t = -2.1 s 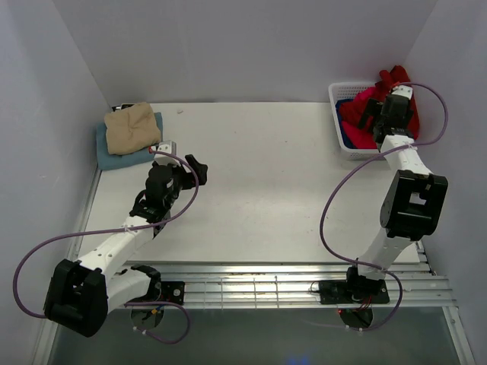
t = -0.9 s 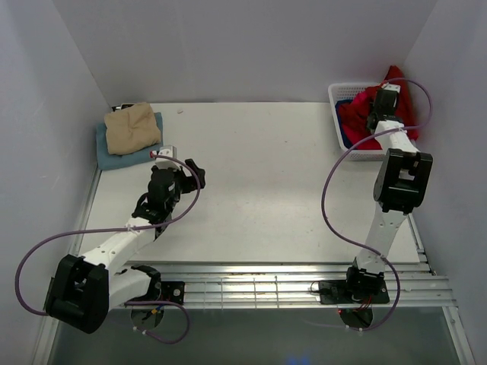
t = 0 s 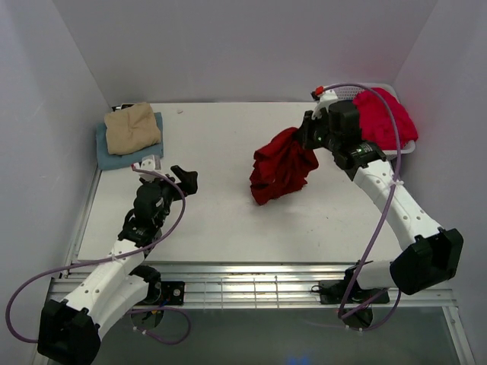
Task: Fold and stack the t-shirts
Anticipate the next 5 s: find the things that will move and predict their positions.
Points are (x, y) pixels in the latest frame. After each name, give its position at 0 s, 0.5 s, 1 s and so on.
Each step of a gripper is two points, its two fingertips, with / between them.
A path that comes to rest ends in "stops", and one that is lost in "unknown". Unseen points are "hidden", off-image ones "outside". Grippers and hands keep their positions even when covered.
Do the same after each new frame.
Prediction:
dark red t-shirt: (283, 166) (244, 180) (224, 185) (274, 210) (282, 211) stops
robot's left gripper: (175, 177)/(195, 172) (172, 181)/(192, 175) (168, 181)/(188, 174) (174, 184)/(194, 177) (186, 207)/(206, 203) (186, 212)/(205, 208) stops
robot's right gripper: (294, 134)/(294, 134) (211, 158)/(211, 158) (253, 142)/(253, 142) (309, 191)/(325, 190) (271, 196)/(288, 190) (267, 203)/(274, 200) (260, 210)/(270, 205) (251, 220)/(259, 214) (238, 228)/(245, 220) (241, 225)/(248, 217) (242, 224)/(247, 218)

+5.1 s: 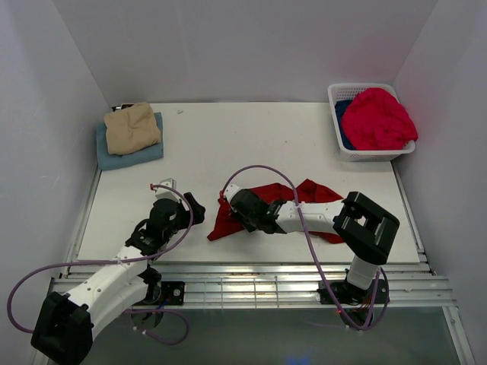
dark red t-shirt: (282, 211) (282, 210) (282, 210) (285, 209) (293, 203) (298, 200) (299, 200) stops
robot's left gripper: (184, 213)/(204, 209) (184, 213)/(204, 208) (184, 212)/(203, 208) (185, 212)/(204, 208) (187, 210)/(206, 206) (204, 211)/(219, 209) (214, 197)/(229, 196) (214, 191)/(227, 190) (207, 195)/(220, 194) (213, 197)/(226, 197) (213, 200)/(226, 200)
robot's right gripper: (244, 220)/(246, 219) (246, 205)/(246, 204) (248, 208)/(248, 208) (255, 163)/(255, 163) (306, 125)/(306, 125) (280, 134)/(280, 134) (300, 137)/(300, 137) (309, 146)/(309, 146) (313, 149)/(313, 149) stops

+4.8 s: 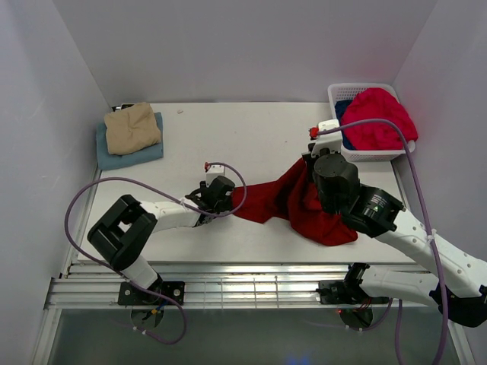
dark red t-shirt: (301, 203) (301, 204) (301, 204) (292, 196) (269, 160) (282, 150) (302, 173) (294, 210) (269, 213) (263, 208) (263, 208)
robot's left gripper: (214, 200)/(227, 200) (215, 199)/(228, 198) (224, 194)/(224, 194) (209, 179)/(209, 179) (162, 130)/(162, 130) (158, 122)/(158, 122) (139, 123)/(139, 123) (127, 137)/(127, 137) (187, 150)/(187, 150) (160, 127)/(183, 117) (217, 164)/(217, 164)
robot's right gripper: (314, 151)/(314, 151) (313, 153)/(313, 153) (315, 155)/(315, 155) (325, 152)/(325, 152) (362, 104)/(362, 104) (369, 86)/(369, 86) (422, 83)/(422, 83) (424, 100)/(424, 100) (334, 125)/(334, 125) (326, 118)/(344, 117) (317, 150)/(322, 149)

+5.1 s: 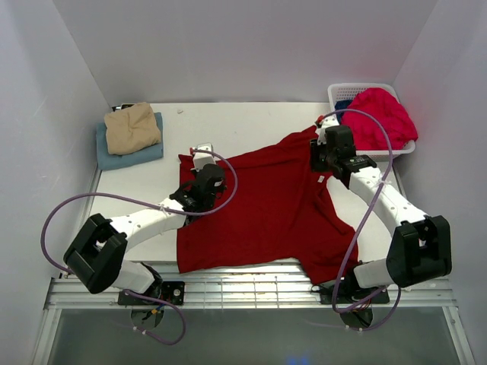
robot's left gripper: (217, 175)/(217, 175) (222, 187)/(222, 187) (220, 194)/(220, 194) (214, 202)/(214, 202) (205, 208)/(205, 208) (189, 183)/(210, 177) (196, 176)/(196, 176) (196, 176)/(196, 176) (193, 175)/(193, 175) (187, 178)/(187, 178) (182, 178)/(182, 178)
robot's right gripper: (310, 163)/(318, 162) (313, 194)/(322, 192) (322, 199)/(322, 199) (347, 196)/(347, 196) (362, 200)/(363, 199) (342, 156)/(359, 157) (290, 154)/(290, 154) (260, 159)/(260, 159) (253, 156)/(253, 156) (249, 149)/(249, 149) (250, 139)/(250, 139)

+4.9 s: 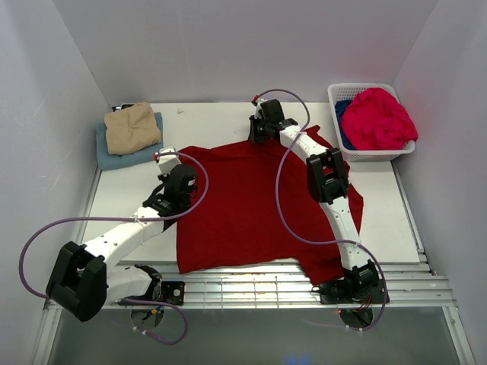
robot's left gripper: (182, 177)/(182, 177) (180, 173)/(180, 173) (178, 131)/(183, 130) (184, 150)/(186, 149) stops
robot's right gripper: (250, 140)/(250, 140) (251, 136)/(253, 136) (267, 113)/(278, 111) (298, 142)/(309, 141) (298, 133)/(309, 133) (296, 126)/(306, 126) (300, 134)/(308, 134) (296, 131)/(296, 131) (297, 105)/(297, 105) (305, 115)/(314, 117) (283, 97)/(291, 97)

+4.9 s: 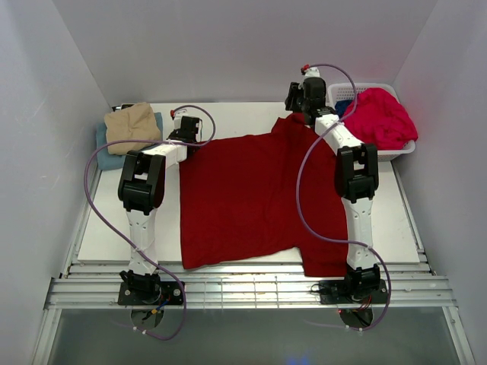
dark red t-shirt: (269, 195) (269, 195) (269, 195) (269, 195) (269, 195) (269, 195) (264, 190) (253, 183) stops
robot's left gripper: (186, 149)/(187, 149) (187, 149)/(187, 149) (187, 150)/(188, 149) (187, 150)/(188, 149) (187, 150)/(188, 149) (186, 149)/(187, 149) (182, 141)/(183, 140) (177, 127)/(178, 127) (172, 131)/(182, 127) (170, 132)/(186, 127) (170, 132)/(186, 127)
robot's right gripper: (286, 102)/(294, 102) (278, 119)/(278, 119) (281, 124)/(281, 124) (258, 129)/(258, 129) (273, 122)/(273, 122) (281, 118)/(281, 118) (282, 121)/(282, 121) (294, 126)/(295, 126) (299, 104)/(312, 104) (299, 119)/(311, 122) (292, 109)/(303, 112)

